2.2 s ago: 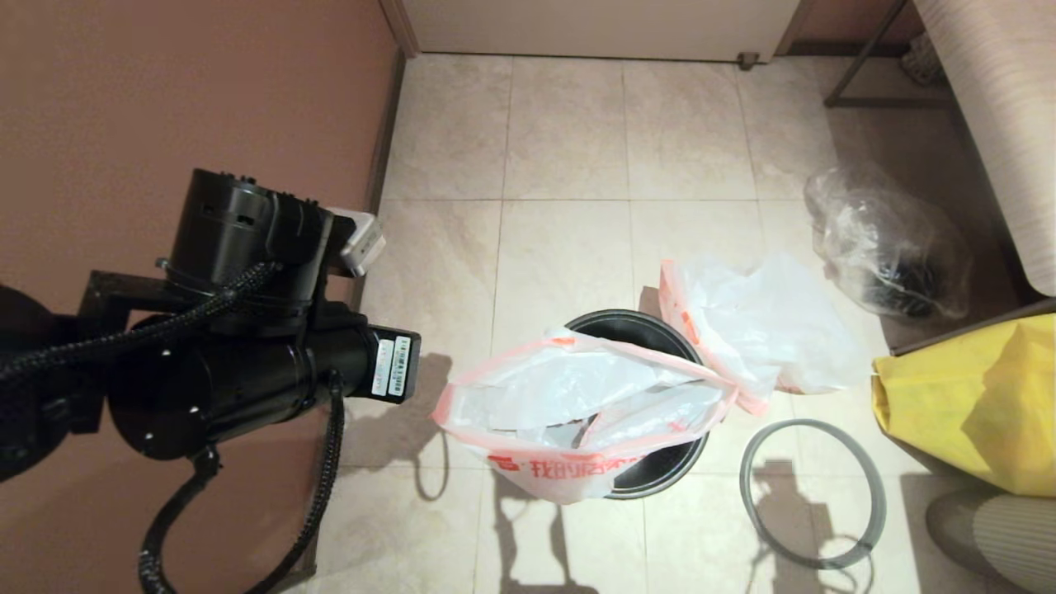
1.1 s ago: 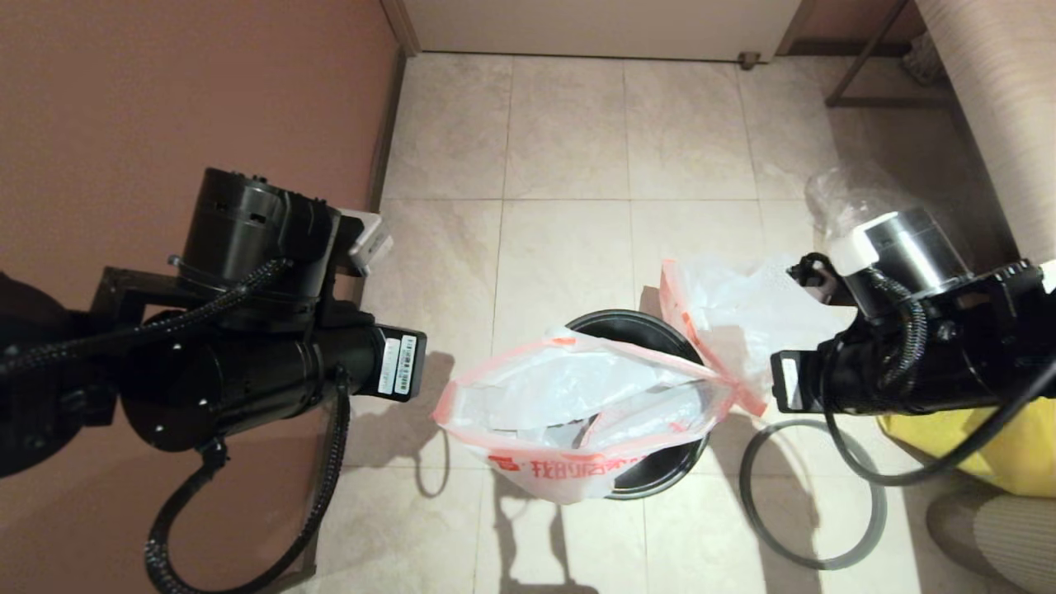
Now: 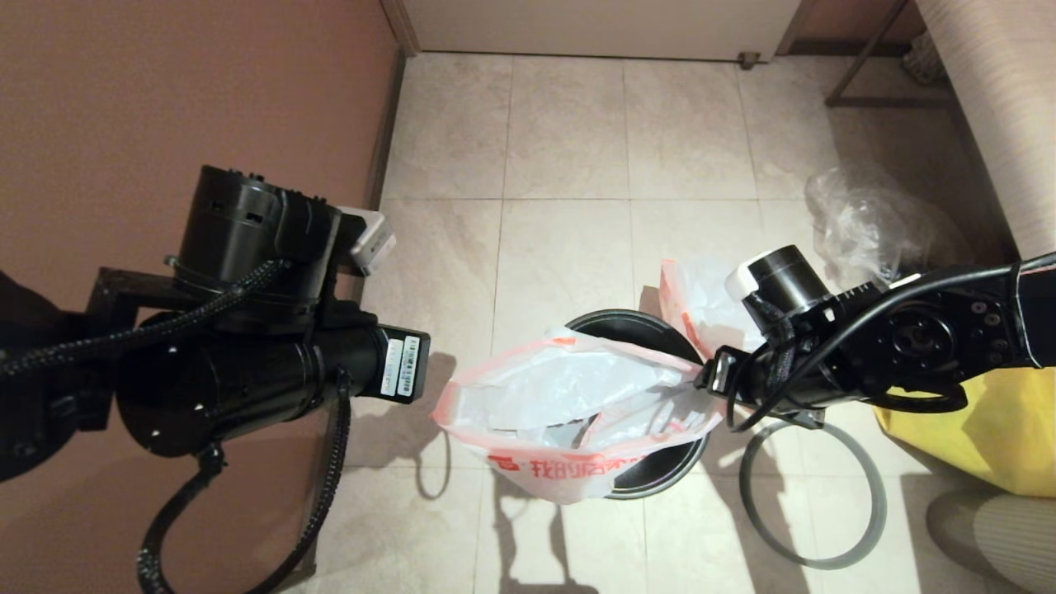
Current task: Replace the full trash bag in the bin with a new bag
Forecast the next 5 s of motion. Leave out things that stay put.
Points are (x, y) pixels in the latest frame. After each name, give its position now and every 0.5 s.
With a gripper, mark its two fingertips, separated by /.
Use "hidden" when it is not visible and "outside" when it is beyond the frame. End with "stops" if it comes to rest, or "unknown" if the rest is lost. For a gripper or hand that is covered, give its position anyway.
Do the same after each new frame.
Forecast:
white trash bag with red print: (578, 414) (578, 414) (578, 414) (579, 414) (581, 414) (590, 403) (603, 384) (616, 388) (624, 413) (624, 427) (626, 423)
robot's left gripper: (406, 343)/(408, 343) (425, 343)/(427, 343) (488, 439)/(491, 438) (458, 451)/(507, 433) (456, 457)/(511, 437) (486, 463)/(487, 462) (515, 391)/(517, 391) (523, 399)/(524, 399) (534, 469)/(536, 469) (526, 481)/(528, 481) (530, 450)/(531, 450)
robot's right gripper: (699, 382)/(768, 405) (725, 400)/(739, 404) (729, 399)/(731, 400) (725, 399)/(726, 399) (719, 394)/(720, 395) (715, 381)/(717, 381) (722, 334)/(724, 335) (770, 362)/(772, 363) (761, 429)/(762, 429) (741, 457)/(743, 458) (749, 414)/(750, 414)

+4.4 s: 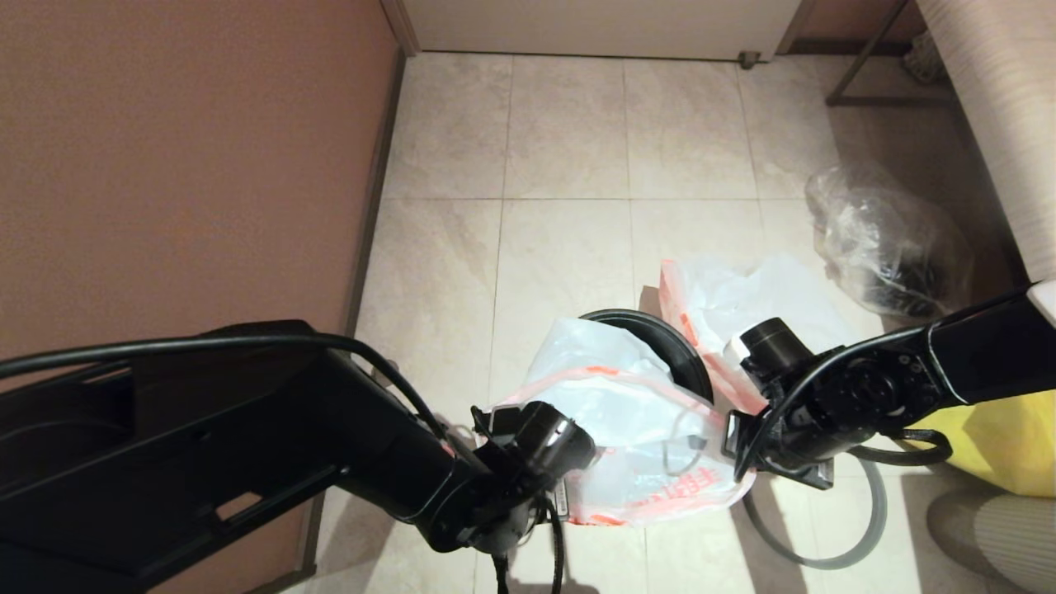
white trash bag with red print: (624, 427) (625, 424) (627, 421) (628, 418) (626, 420) (623, 423) (621, 423) (620, 421) (618, 419) (612, 415) (600, 390)
robot's left gripper: (527, 492)/(528, 492) (528, 453)/(529, 452) (526, 455)/(529, 454) (506, 465)/(550, 456) (495, 453)/(562, 444) (485, 457)/(566, 451) (537, 463)/(541, 463) (531, 451)/(555, 448) (531, 446)/(584, 437) (555, 432)/(560, 432) (531, 398)/(536, 397)
robot's right gripper: (748, 460)/(749, 461) (744, 420)/(746, 421) (764, 399)/(766, 399) (772, 437)/(774, 437) (767, 445)/(769, 446) (762, 443)/(763, 443) (756, 438)/(758, 438) (752, 428)/(753, 428) (752, 428)/(754, 428) (753, 426)/(754, 426) (728, 395)/(730, 395)

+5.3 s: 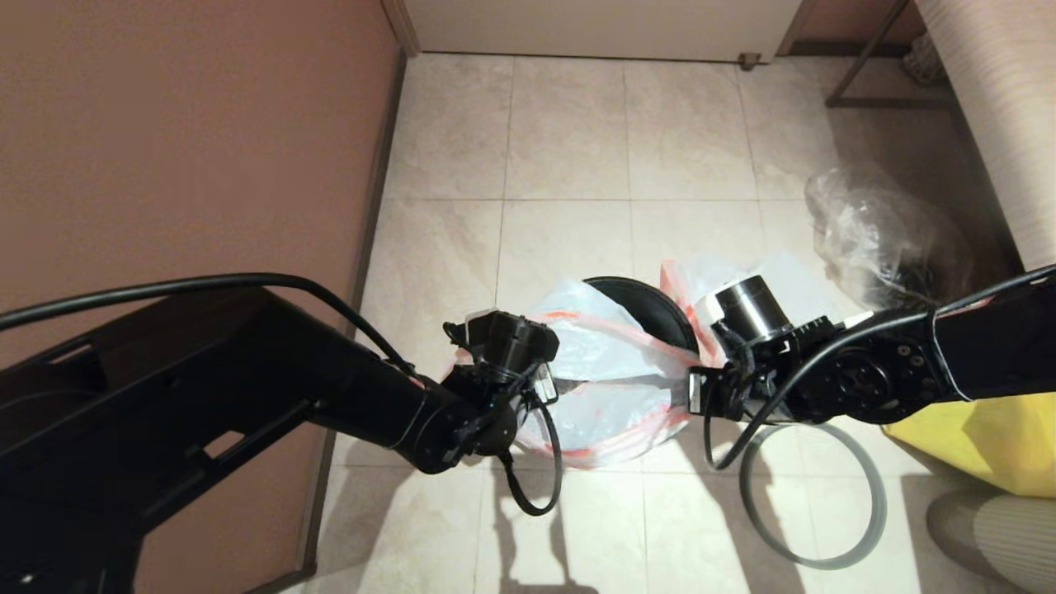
white trash bag with red print: (591, 375) (586, 375) (590, 375) (593, 371) (595, 372) (596, 374) (600, 377) (606, 380) (612, 384) (623, 397) (634, 413)
black round trash bin: (606, 376) (599, 371) (602, 374) (601, 369) (602, 371) (604, 373) (606, 376) (609, 381) (613, 386) (622, 397) (632, 410)
robot's left gripper: (516, 381)/(520, 380) (512, 381)/(517, 380) (513, 379)/(518, 378) (514, 378)/(519, 377) (517, 379)/(522, 378) (519, 380)/(524, 379) (523, 381)/(527, 379) (527, 387)/(532, 386) (535, 399)/(540, 398) (540, 407)/(544, 407) (549, 422)/(554, 421)
robot's right gripper: (712, 394)/(713, 395) (697, 428)/(698, 428) (700, 420)/(701, 420) (720, 404)/(748, 409) (713, 402)/(769, 412) (722, 426)/(723, 426) (688, 411)/(689, 411) (709, 376)/(710, 377) (714, 348)/(716, 348) (713, 332)/(714, 333) (707, 332)/(708, 333)

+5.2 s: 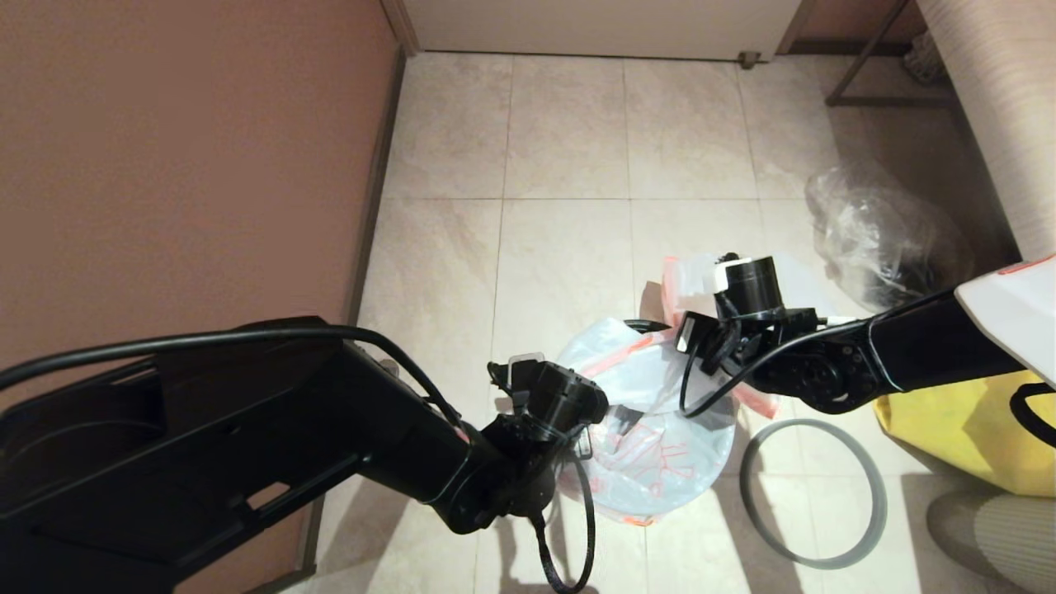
white trash bag with red print: (639, 419) (643, 425) (648, 431) (655, 440) (662, 450) (669, 457) (672, 456) (673, 453) (673, 450) (671, 445) (662, 433)
black round trash bin: (637, 416) (640, 420) (643, 425) (650, 434) (657, 443) (664, 451) (667, 452) (668, 450) (668, 448) (667, 443) (658, 433)
robot's left gripper: (550, 426)/(555, 425) (554, 435)/(559, 434) (556, 438)/(561, 437) (562, 443)/(567, 443) (571, 451)/(576, 451) (576, 458)/(581, 458) (580, 458)/(586, 458) (586, 455)/(591, 455) (587, 453)/(592, 453) (587, 445)/(592, 445) (580, 422)/(585, 422)
robot's right gripper: (703, 331)/(704, 332) (703, 329)/(704, 329) (704, 368)/(705, 368) (672, 374)/(673, 374) (665, 365)/(666, 365) (673, 345)/(674, 345) (666, 339)/(667, 340) (655, 329)/(656, 329) (647, 331)/(648, 331) (646, 333)/(647, 333) (657, 345)/(658, 345)

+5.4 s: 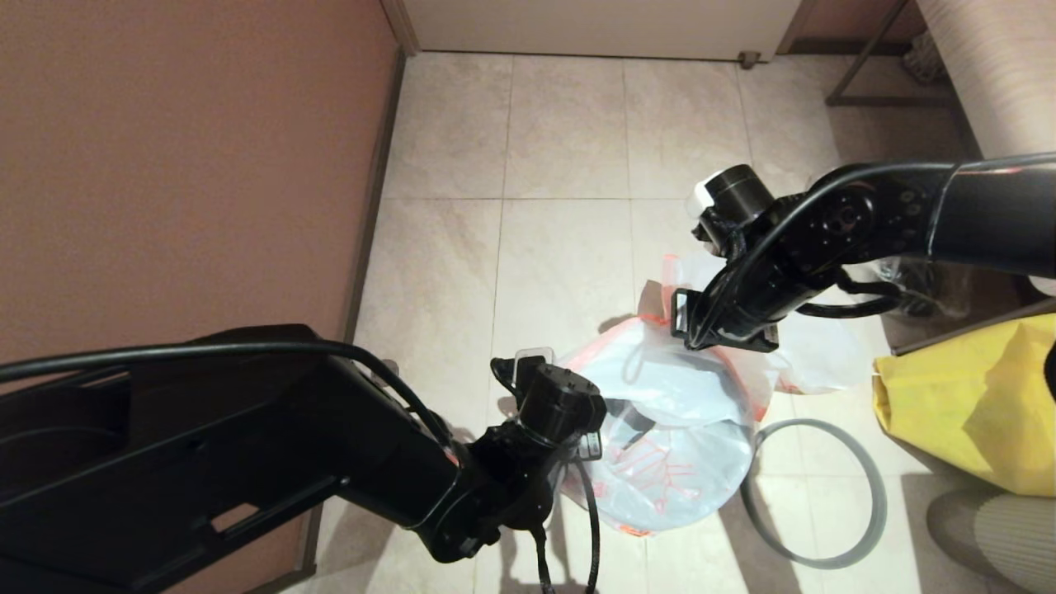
white trash bag with red print: (655, 424) (604, 361) (584, 348) (582, 348) (580, 348) (579, 348) (578, 348) (577, 348) stops
black round trash bin: (652, 424) (608, 369) (592, 356) (590, 356) (589, 356) (589, 356) (589, 356) (588, 357) (583, 357) stops
robot's left gripper: (561, 414)/(566, 414) (519, 370)/(523, 368) (498, 364)/(518, 357) (481, 367)/(537, 355) (473, 330)/(512, 318) (492, 329)/(494, 329) (470, 308)/(471, 307) (456, 292)/(457, 292) (456, 302)/(457, 302) (491, 340)/(492, 340) (483, 326)/(484, 326)
robot's right gripper: (690, 341)/(692, 341) (728, 344)/(729, 344) (725, 338)/(727, 338) (710, 356)/(712, 356) (700, 366)/(702, 366) (685, 375)/(694, 377) (650, 359)/(699, 375) (641, 358)/(683, 372) (656, 370)/(663, 372) stops

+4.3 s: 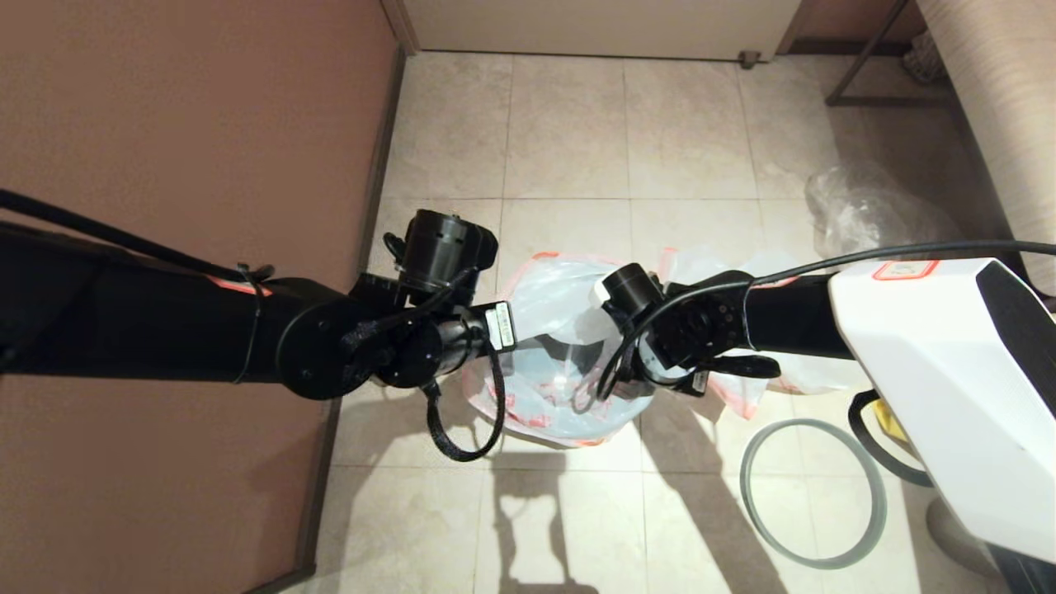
white trash bag with red print: (571, 351) (571, 353) (571, 356) (573, 358) (578, 359) (582, 360) (584, 367) (575, 400) (568, 430) stops
black round trash bin: (579, 358) (579, 358) (579, 360) (581, 361) (587, 361) (593, 362) (594, 370) (582, 403) (573, 430) stops
robot's left gripper: (481, 329)/(482, 329) (492, 338)/(493, 338) (468, 314)/(469, 314) (476, 344)/(477, 343) (460, 346)/(461, 345) (477, 346)/(478, 346) (482, 338)/(483, 337) (485, 333)/(486, 333) (487, 344)/(488, 344) (480, 360)/(481, 359) (487, 330)/(488, 329)
robot's right gripper: (656, 369)/(663, 371) (657, 374)/(664, 376) (661, 378)/(668, 380) (660, 378)/(667, 380) (672, 375)/(679, 377) (686, 376)/(693, 378) (685, 393)/(692, 394) (666, 413)/(673, 412) (657, 428)/(663, 427) (662, 423)/(669, 421) (667, 414)/(674, 412)

